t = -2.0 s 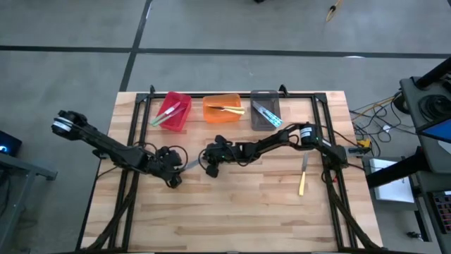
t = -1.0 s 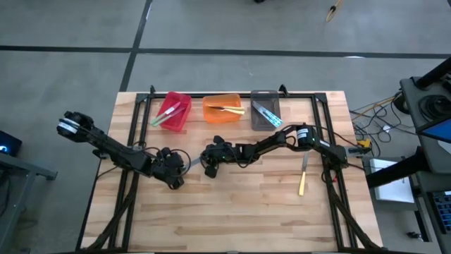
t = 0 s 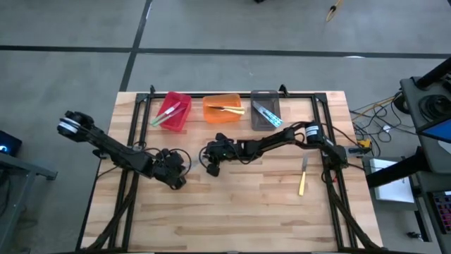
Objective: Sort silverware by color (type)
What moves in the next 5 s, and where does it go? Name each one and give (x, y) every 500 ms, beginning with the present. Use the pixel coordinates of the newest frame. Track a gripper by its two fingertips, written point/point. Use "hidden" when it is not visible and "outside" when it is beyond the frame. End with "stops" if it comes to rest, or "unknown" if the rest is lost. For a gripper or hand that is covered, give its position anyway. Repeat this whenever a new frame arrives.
robot's left gripper: (184, 168)/(184, 168) (186, 173)/(186, 173) (178, 173)/(178, 174) (177, 172)/(180, 177) (178, 171)/(179, 175) (178, 172)/(179, 173) (179, 174)/(179, 174) stops
robot's right gripper: (202, 155)/(203, 153) (204, 156)/(204, 154) (203, 160)/(204, 157) (203, 160)/(204, 158) (203, 160)/(204, 158) (203, 160)/(203, 158) (202, 159)/(203, 156) (202, 162)/(203, 160) (201, 165)/(202, 163) (198, 169)/(198, 162) (199, 168)/(199, 160)

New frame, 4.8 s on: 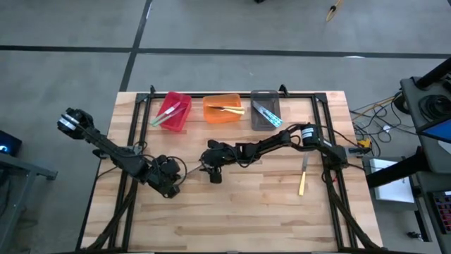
knife with pale green handle: (186, 174) (187, 174) (187, 175) (187, 175) (187, 173) (187, 172) (188, 172) (188, 171) (188, 164) (192, 162) (196, 161)
robot's left gripper: (179, 177)/(179, 177) (180, 177)/(180, 177) (180, 177)/(180, 177) (180, 175)/(181, 178) (185, 170)/(188, 177) (186, 167)/(189, 174) (188, 171)/(189, 173) (187, 171)/(187, 172) (185, 163)/(186, 164) (193, 163)/(193, 163) (199, 161)/(199, 161)
robot's right gripper: (199, 169)/(198, 160) (200, 171)/(199, 164) (199, 168)/(199, 168) (200, 168)/(200, 168) (200, 168)/(200, 168) (200, 168)/(200, 168) (200, 168)/(200, 168) (200, 168)/(200, 163) (204, 157)/(203, 150) (214, 150)/(214, 144) (205, 159)/(204, 152)

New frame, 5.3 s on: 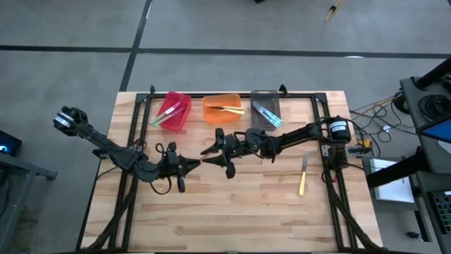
knife with pale green handle: (199, 161) (199, 160) (205, 153) (209, 147) (213, 155) (210, 165) (209, 167) (205, 163) (205, 165) (206, 168) (207, 169)
robot's left gripper: (200, 161)/(200, 162) (200, 159)/(200, 161) (195, 150)/(198, 156) (195, 147)/(200, 153) (206, 147)/(210, 152) (205, 159)/(206, 166) (205, 159)/(204, 165) (204, 164)/(204, 165) (205, 165)/(205, 165) (205, 166)/(205, 166) (202, 170)/(203, 170)
robot's right gripper: (202, 159)/(201, 154) (202, 156)/(202, 156) (204, 147)/(204, 147) (207, 134)/(207, 134) (209, 133)/(209, 133) (215, 139)/(215, 139) (217, 143)/(217, 143) (219, 144)/(219, 144) (227, 144)/(227, 144) (229, 143)/(229, 143) (231, 144)/(231, 144)

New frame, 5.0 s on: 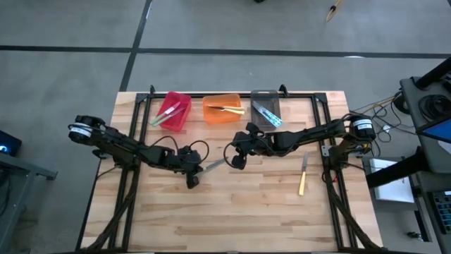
robot's right gripper: (231, 144)/(231, 144) (231, 144)/(231, 144) (231, 144)/(231, 144) (231, 145)/(231, 144) (234, 146)/(234, 146) (231, 148)/(231, 148) (228, 153)/(228, 153) stops

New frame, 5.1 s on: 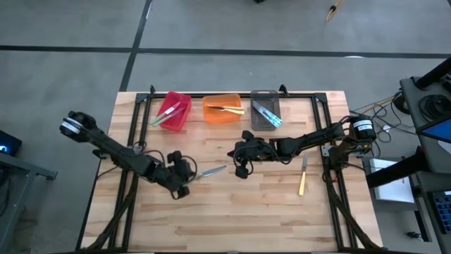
robot's right gripper: (227, 155)/(227, 154) (227, 155)/(227, 155) (227, 155)/(227, 155) (227, 155)/(227, 155) (225, 159)/(225, 159) (225, 159)/(225, 159) (226, 166)/(226, 166) (227, 169)/(227, 169) (227, 174)/(227, 174) stops

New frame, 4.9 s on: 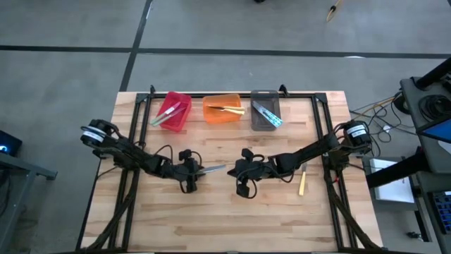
robot's left gripper: (202, 169)/(203, 174) (202, 169)/(202, 169) (203, 167)/(203, 167) (198, 165)/(198, 165) (195, 172)/(195, 172) (195, 169)/(196, 174) (198, 166)/(199, 173) (199, 168)/(200, 170) (200, 166)/(201, 166) (195, 162)/(195, 162) (196, 166)/(196, 166)
robot's right gripper: (227, 173)/(227, 173) (227, 173)/(227, 173) (227, 172)/(227, 171) (226, 168)/(226, 168) (227, 167)/(227, 167) (227, 165)/(227, 165) (226, 162)/(226, 162) (226, 161)/(226, 161) (226, 159)/(226, 159) (225, 157)/(225, 157) (225, 153)/(225, 153)

